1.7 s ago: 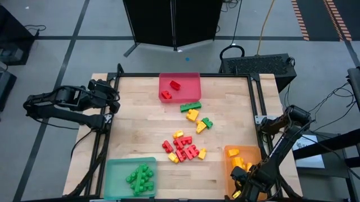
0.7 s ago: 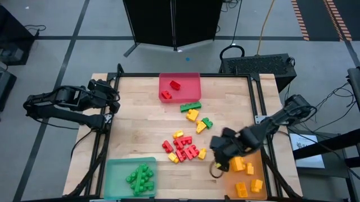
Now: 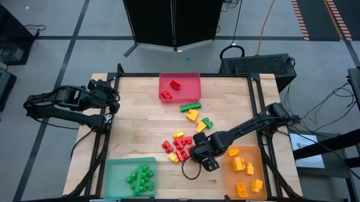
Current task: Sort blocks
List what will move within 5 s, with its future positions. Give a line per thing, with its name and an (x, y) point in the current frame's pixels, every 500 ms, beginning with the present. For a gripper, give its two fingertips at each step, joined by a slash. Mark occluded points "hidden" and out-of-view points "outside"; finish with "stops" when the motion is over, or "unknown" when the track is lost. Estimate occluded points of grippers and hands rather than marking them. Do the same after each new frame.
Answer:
robot's right gripper: (203, 161)/(199, 150) (204, 160)/(201, 152) (203, 158)/(203, 154) (220, 160)/(221, 155) (248, 159)/(250, 154) (247, 161)/(249, 157) (244, 167)/(249, 156) (214, 134)/(219, 123) (200, 129)/(199, 118) (199, 132)/(196, 122) (199, 131)/(198, 127)

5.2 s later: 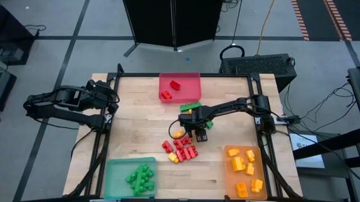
robot's right gripper: (199, 133)/(198, 128) (201, 132)/(201, 126) (233, 146)/(235, 140) (252, 155)/(256, 150) (248, 161)/(252, 157) (244, 167)/(251, 161) (230, 157)/(238, 151) (206, 128)/(213, 120) (188, 119)/(194, 112) (190, 117)/(196, 110) (190, 120)/(196, 113)

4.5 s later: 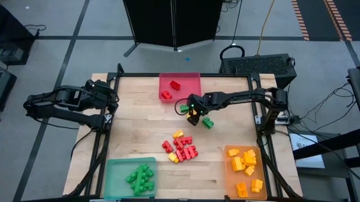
yellow stepped block: (192, 115) (191, 116) (191, 117) (190, 117) (190, 116) (189, 118) (187, 120) (186, 120) (187, 120) (188, 119) (191, 119)
robot's right gripper: (190, 117)/(196, 110) (190, 120)/(196, 113) (191, 121)/(196, 113) (191, 125)/(195, 115) (188, 123)/(191, 111) (190, 124)/(191, 112) (189, 127)/(190, 116) (181, 122)/(182, 112) (177, 126)/(173, 116) (179, 127)/(175, 118) (186, 126)/(185, 119)

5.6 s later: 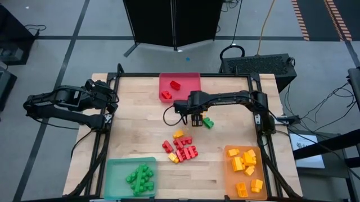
yellow stepped block: (199, 116) (199, 116) (198, 116) (196, 120) (197, 122) (201, 121) (201, 121) (202, 122) (203, 124) (203, 124) (197, 120)
small green block: (208, 122) (208, 122) (209, 124) (210, 125) (212, 126) stops
robot's right gripper: (196, 114)/(196, 106) (196, 117)/(196, 109) (197, 121)/(197, 114) (198, 128)/(196, 120) (201, 127)/(199, 120) (195, 123)/(192, 114) (197, 127)/(195, 120) (200, 128)/(196, 118) (202, 129)/(198, 118) (201, 129)/(199, 121) (196, 125)/(196, 116)

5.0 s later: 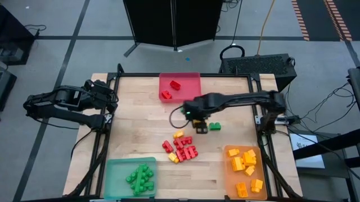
yellow stepped block: (197, 120) hidden (244, 173) (245, 180) (238, 179) stops
small yellow block: (178, 134) (178, 134) (178, 134) (178, 134) (178, 134) (178, 134) (178, 134) (178, 134) (176, 134) (177, 130) (177, 126)
robot's right gripper: (196, 125)/(196, 116) (226, 147)/(229, 137) (244, 174)/(248, 164) (248, 183)/(253, 172) (241, 180)/(246, 166) (195, 144)/(200, 130) (178, 139)/(178, 126) (177, 137)/(176, 125) (176, 138)/(176, 127) (181, 137)/(181, 126) (181, 130)/(183, 120)

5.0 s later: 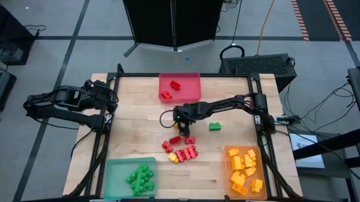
small yellow block: (177, 126) hidden (178, 115) (178, 115) hidden hidden hidden hidden (249, 188) stops
robot's right gripper: (181, 130)/(183, 120) (178, 128)/(181, 118) (168, 111)/(173, 101) (171, 117)/(177, 108) (174, 115)/(176, 112) (183, 123)/(185, 119) (229, 147)/(232, 143) (248, 175)/(252, 173) (246, 178)/(256, 171) (220, 155)/(229, 146) (192, 133)/(196, 122)

